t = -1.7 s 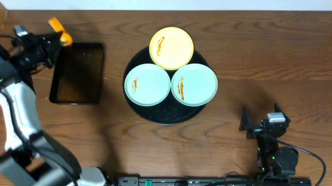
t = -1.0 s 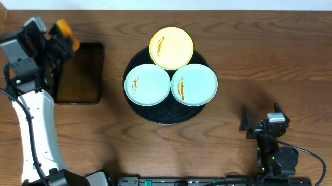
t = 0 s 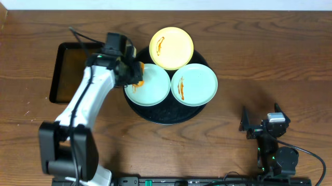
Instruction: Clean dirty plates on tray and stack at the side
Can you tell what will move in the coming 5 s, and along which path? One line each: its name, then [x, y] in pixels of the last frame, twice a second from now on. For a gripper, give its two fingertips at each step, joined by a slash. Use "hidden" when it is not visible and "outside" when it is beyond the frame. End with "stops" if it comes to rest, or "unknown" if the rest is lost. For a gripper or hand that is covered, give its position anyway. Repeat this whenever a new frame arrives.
orange and green sponge: [139, 74] [145, 83] [147, 86] stops
robot's left gripper: [139, 78]/[140, 77] [149, 86]/[150, 85] [146, 88]/[151, 87] [144, 86]/[151, 85] [134, 80]/[145, 80] [133, 83]/[144, 82] stops
robot's right gripper: [244, 106]/[273, 104] [244, 106]/[273, 104] [245, 106]/[275, 104] [236, 108]/[268, 96] [229, 95]/[255, 77] [214, 59]/[223, 56] [199, 56]/[218, 61] [178, 44]/[200, 47] [166, 64]/[173, 64] [161, 66]/[173, 64] [165, 70]/[167, 69]

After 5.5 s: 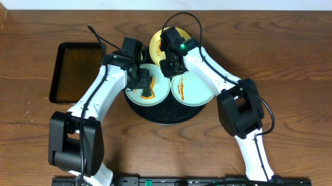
orange and green sponge: [148, 87] [148, 87] [149, 87] [149, 87] [149, 87] [149, 88] [149, 88] [141, 86] [136, 80] [143, 79] [144, 78]
robot's left gripper: [130, 83]/[146, 83] [130, 83]/[146, 83] [130, 83]/[146, 82] [134, 82]/[149, 81] [140, 84]/[153, 83] [143, 87]/[152, 86] [148, 87]/[150, 87] [136, 84]/[137, 84] [127, 77]/[128, 77] [144, 75]/[145, 75] [142, 75]/[143, 75]

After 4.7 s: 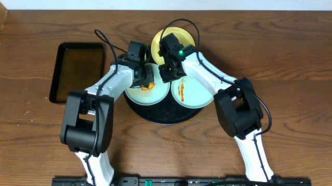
orange and green sponge: [147, 81] [142, 75] [128, 73] [137, 75] [132, 75] [127, 75] [123, 75] [117, 73] [107, 71] [82, 78] [75, 77]
pale green plate: [147, 84] [147, 84] [146, 83] [146, 83] [146, 83] [146, 84] [146, 84] [146, 84] [146, 84] [146, 85] [145, 72]
robot's left gripper: [145, 78]/[146, 78] [137, 74]/[138, 74] [120, 69]/[121, 69] [135, 74]/[136, 74] [139, 87]/[139, 87] [126, 83]/[127, 83] [117, 71]/[118, 71] [115, 71]/[116, 70] [102, 70]/[103, 69] [77, 76]/[78, 75] [69, 75]/[70, 74]
robot's right gripper: [167, 77]/[167, 77] [167, 77]/[167, 77] [167, 77]/[167, 77] [167, 77]/[167, 77] [167, 77]/[167, 77] [167, 77]/[167, 77] [167, 77]/[167, 77] [167, 77]/[167, 77] [167, 77]/[167, 77] [166, 77]/[166, 77] [166, 60]/[166, 60]

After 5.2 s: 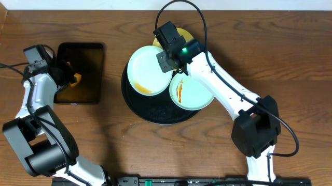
orange and green sponge: [73, 75] [76, 78] [76, 78] [75, 79] [75, 80] [79, 81] [77, 83] [70, 84] [68, 78] [70, 71] [71, 68]
pale green plate: [150, 71] [160, 69] [153, 57] [151, 59] [149, 60] [151, 53] [175, 39] [191, 35] [191, 33] [222, 35] [242, 39]
robot's left gripper: [68, 74]/[69, 73] [71, 76]/[72, 76] [72, 77]/[73, 76] [72, 78]/[73, 77] [71, 79]/[72, 78] [81, 80]/[81, 79] [72, 86]/[72, 85] [66, 83]/[67, 82] [66, 80]/[67, 80] [70, 67]/[70, 66] [68, 68]/[69, 68]
robot's right gripper: [169, 59]/[169, 59] [178, 54]/[178, 54] [165, 41]/[165, 41] [151, 40]/[151, 40] [163, 47]/[163, 47] [160, 56]/[160, 56] [207, 29]/[207, 29] [220, 28]/[220, 28] [220, 28]/[220, 28] [273, 22]/[273, 22] [255, 48]/[255, 48]

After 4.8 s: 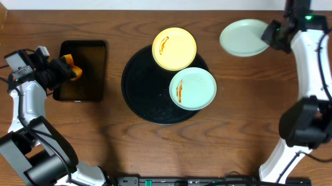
orange and green sponge: [72, 68] [71, 68] [70, 69] [70, 69] [70, 69] [70, 69] [71, 67] [81, 65] [95, 67] [125, 76] [143, 82]
pale green plate: [245, 38] [237, 41] [229, 44] [222, 46] stops
yellow plate: [174, 49] [174, 49] [174, 49] [174, 49] [174, 49] [169, 50] [150, 71] [148, 80] [145, 83] stops
robot's left gripper: [70, 67]/[70, 66] [67, 69]/[68, 68] [67, 69]/[68, 68] [67, 69]/[68, 68] [67, 69]/[68, 68] [67, 69]/[68, 68] [68, 66]/[68, 65] [78, 64]/[79, 63] [91, 65]/[92, 65] [126, 68]/[127, 68] [144, 82]/[145, 82]
robot's right gripper: [268, 42]/[268, 42] [241, 51]/[252, 57] [207, 49]/[223, 52] [188, 47]/[200, 48] [193, 48]/[198, 48] [190, 49]/[190, 49] [171, 68]/[171, 68] [168, 76]/[168, 76] stops

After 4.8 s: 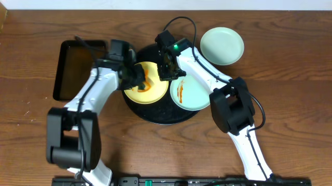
orange and green sponge: [143, 81] [143, 83] [136, 85] [142, 77] [142, 73] [134, 76] [136, 73] [140, 82] [134, 78] [132, 74] [134, 83]
robot's left gripper: [141, 79]/[142, 79] [145, 83]/[145, 82] [132, 83]/[133, 83] [139, 70]/[140, 69] [144, 71]/[145, 70] [128, 75]/[129, 75] [129, 68]/[130, 67] [140, 82]/[140, 82] [123, 82]/[124, 82] [123, 71]/[124, 71] [141, 84]/[142, 84]

